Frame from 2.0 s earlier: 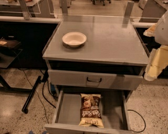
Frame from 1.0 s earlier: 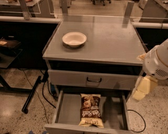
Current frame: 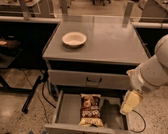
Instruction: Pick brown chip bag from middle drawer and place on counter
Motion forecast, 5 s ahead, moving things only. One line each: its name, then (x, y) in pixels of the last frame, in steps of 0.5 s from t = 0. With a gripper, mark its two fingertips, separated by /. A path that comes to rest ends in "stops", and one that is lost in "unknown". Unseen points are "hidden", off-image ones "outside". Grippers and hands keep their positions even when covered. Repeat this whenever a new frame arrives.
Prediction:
robot gripper: (123, 113)/(127, 72) (116, 117)/(120, 79) (113, 124)/(117, 85) (105, 129)/(110, 94) (104, 131)/(109, 96) (97, 130)/(103, 97) (91, 129)/(97, 99) (91, 128)/(99, 100) (92, 126)/(101, 101) (90, 127)/(100, 102) (86, 128)/(97, 102)

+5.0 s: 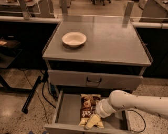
robot gripper: (86, 128)/(97, 102) (83, 123)/(94, 98) (84, 122)/(94, 98) (86, 120)/(96, 97) (87, 120)/(96, 99) (88, 122)/(96, 102) (88, 124)/(96, 104) (88, 124)/(96, 105) (89, 125)/(96, 105) (89, 124)/(96, 106) (89, 120)/(94, 109)

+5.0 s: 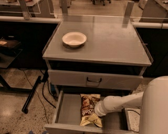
brown chip bag: (91, 110) (91, 110) (91, 109) (91, 109) (94, 109) (98, 110) (105, 109) (111, 110) (117, 111) (124, 111) (130, 111)
robot gripper: (89, 120)/(94, 109) (89, 118)/(93, 111) (89, 117)/(92, 112) (90, 116)/(93, 111) (94, 113)/(97, 109) (99, 112)/(101, 108) (106, 111)/(108, 107) (112, 112)/(115, 107) (119, 113)/(122, 108) (126, 113)/(129, 108) (133, 113)/(135, 107)

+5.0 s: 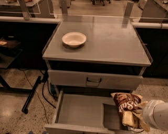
brown chip bag: (130, 111) (133, 102) (136, 93) (139, 77) (141, 61) (144, 50) (146, 47) (131, 39) (115, 35) (109, 36) (107, 38)
robot gripper: (133, 113)/(135, 107) (137, 104)/(140, 99) (141, 96)/(144, 90) (144, 78)/(147, 73) (147, 61)/(149, 56) (150, 47)/(153, 43) (154, 43)/(156, 38) (136, 35)/(138, 31) (119, 32)/(120, 29) (111, 34)/(113, 30) (108, 37)/(110, 34)

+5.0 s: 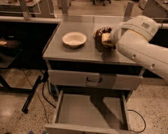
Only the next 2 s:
brown chip bag: (107, 38) (110, 39) (111, 39) (110, 40) (109, 42)
robot gripper: (108, 37)/(110, 34) (111, 41)/(113, 37) (112, 41)/(114, 37) (112, 43)/(117, 34) (109, 49)/(127, 25)

